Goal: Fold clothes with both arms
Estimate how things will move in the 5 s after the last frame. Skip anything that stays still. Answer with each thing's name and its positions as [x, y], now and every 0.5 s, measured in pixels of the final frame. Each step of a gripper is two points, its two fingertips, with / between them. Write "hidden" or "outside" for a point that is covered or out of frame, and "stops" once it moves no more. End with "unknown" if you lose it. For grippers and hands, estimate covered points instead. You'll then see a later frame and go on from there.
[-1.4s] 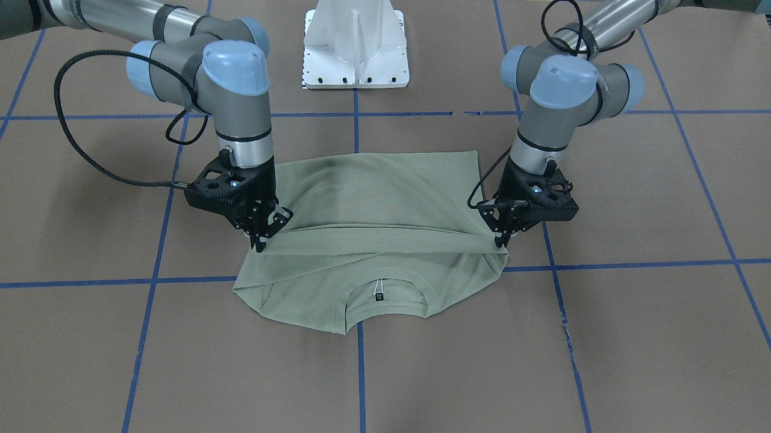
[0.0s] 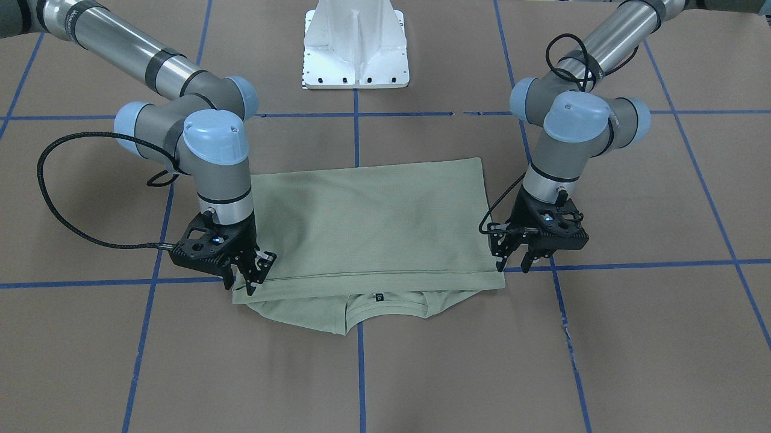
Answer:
green T-shirt: [370, 242] [370, 242] [370, 242] [370, 242] [371, 242] [373, 243] [374, 243] [403, 262] [434, 283] [464, 303] [464, 303]
robot's left gripper: [520, 270]/[501, 269] [533, 219]/[490, 211] [506, 176]/[473, 167] [491, 166]/[464, 160] [482, 166]/[466, 163] [475, 165]/[469, 163] [486, 168]/[485, 168] [570, 236]/[569, 236] [593, 352]/[592, 352] [617, 376]/[601, 374] [634, 352]/[582, 339]
robot's right gripper: [250, 293]/[232, 288] [250, 278]/[203, 276] [247, 271]/[198, 271] [248, 270]/[198, 270] [247, 270]/[198, 270] [247, 270]/[198, 270] [247, 270]/[198, 270] [249, 270]/[200, 269] [256, 264]/[207, 265] [282, 255]/[234, 257] [371, 266]/[326, 262]

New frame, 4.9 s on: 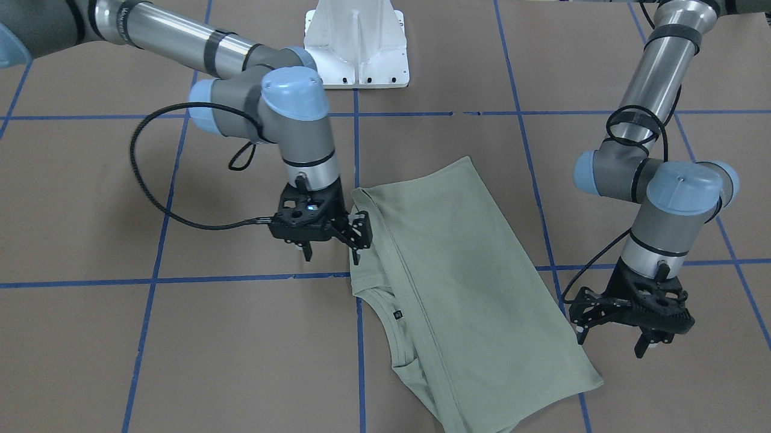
green T-shirt: [464, 303] [464, 303] [464, 303] [464, 303] [457, 300] [427, 287] [397, 273] [377, 265] stops
robot's left gripper: [632, 356]/[583, 344] [631, 344]/[579, 331] stops
robot's right gripper: [355, 262]/[309, 259] [388, 280]/[353, 276] [373, 280]/[343, 277] [368, 279]/[345, 276] [363, 278]/[355, 277] [346, 258]/[345, 258] [293, 206]/[293, 206] [289, 200]/[277, 199] [327, 184]/[284, 185] [337, 168]/[296, 173] [339, 154]/[302, 161]

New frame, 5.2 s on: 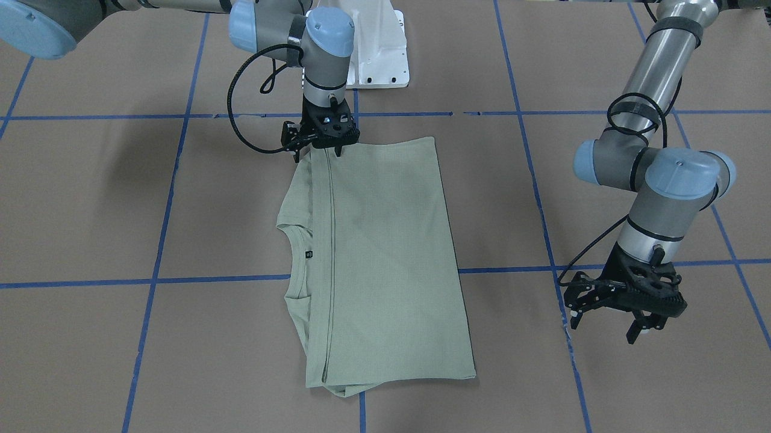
robot's right gripper: [336, 155]/[298, 161] [317, 164]/[284, 168] [304, 168]/[301, 168] [301, 167]/[300, 167] [309, 171]/[296, 170] [314, 180]/[285, 179] [315, 185]/[281, 185] [332, 189]/[293, 190] [331, 192]/[291, 195] [307, 205]/[266, 208] [257, 225]/[213, 227]

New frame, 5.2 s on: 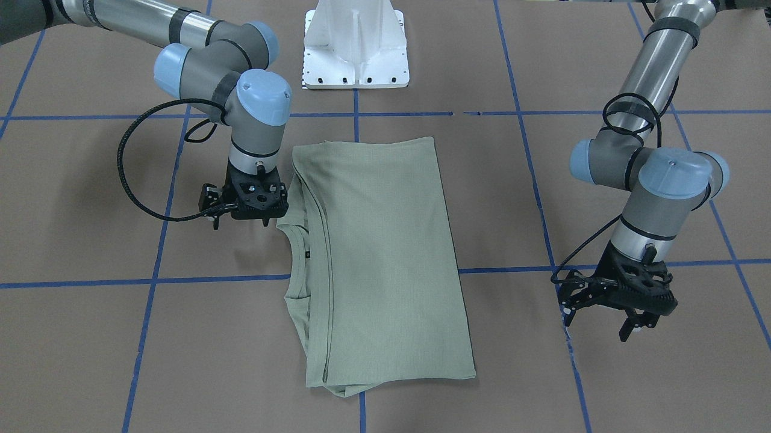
robot's left gripper: [619, 338]/[568, 324] [620, 335]/[569, 321] [620, 334]/[570, 320] [621, 333]/[571, 319] [619, 333]/[569, 319] [617, 332]/[568, 318] [615, 332]/[566, 317] [607, 327]/[558, 312] stops
robot's right gripper: [264, 224]/[219, 227] [327, 208]/[287, 214] [332, 205]/[304, 210] [320, 209]/[316, 210] [298, 207]/[298, 207] [287, 204]/[273, 205] [309, 213]/[264, 216] [331, 256]/[284, 260] [316, 285]/[271, 291] [306, 289]/[261, 294] [263, 310]/[214, 314]

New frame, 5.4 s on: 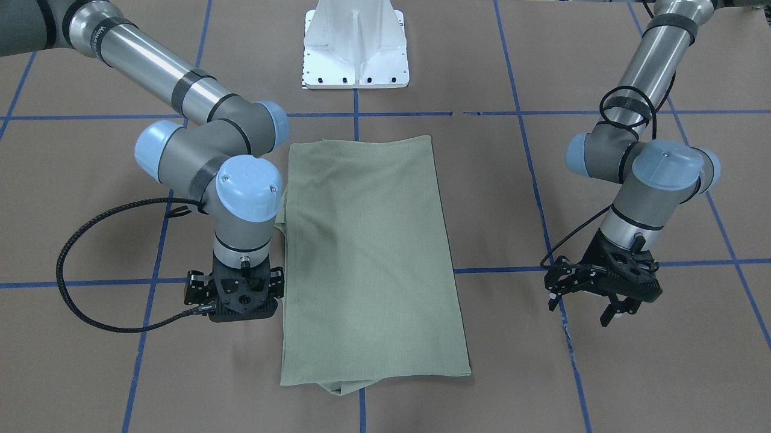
robot's left gripper: [599, 323]/[551, 308] [546, 266]/[505, 253] [480, 177]/[447, 165] [443, 147]/[418, 143] [438, 145]/[413, 143] [432, 140]/[407, 138] [424, 145]/[400, 144] [427, 145]/[402, 144] [431, 146]/[405, 145] [428, 145]/[404, 144] [415, 147]/[411, 146]
robot's right gripper: [260, 306]/[208, 310] [295, 238]/[247, 244] [322, 171]/[283, 174] [324, 149]/[292, 151] [316, 148]/[286, 151] [316, 148]/[286, 151] [318, 146]/[288, 149] stops

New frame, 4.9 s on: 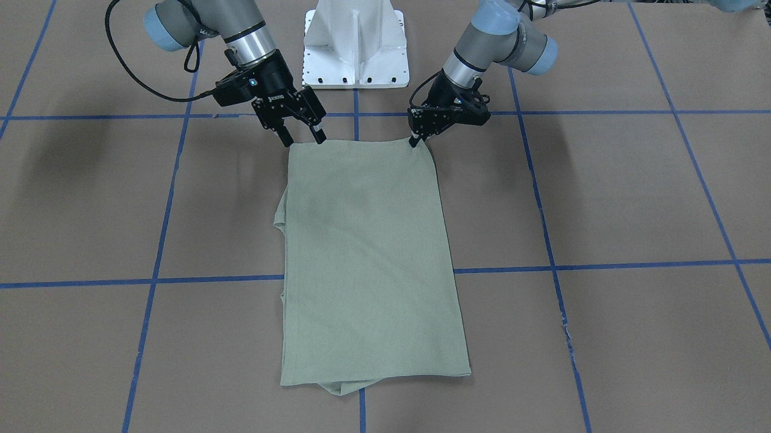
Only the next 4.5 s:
green T-shirt: [370, 265] [370, 265] [370, 265] [370, 265] [370, 265] [370, 265] [370, 265] [368, 245] [364, 215] [360, 185]
robot's left gripper: [416, 147]/[409, 146] [413, 147]/[411, 146] [411, 145]/[409, 145] [411, 145]/[409, 144] [411, 144]/[409, 144] [411, 144]/[409, 144] [411, 144]/[409, 144] [409, 140]/[407, 139] [401, 88]/[398, 87] [403, 71]/[400, 71]
robot's right gripper: [322, 144]/[292, 147] [327, 152]/[300, 149] [328, 158]/[301, 151] [331, 155]/[305, 147] [336, 158]/[311, 151] [343, 165]/[319, 157] [333, 166]/[330, 165] [336, 158]/[332, 157] [331, 112]/[328, 111] [326, 93]/[323, 93]

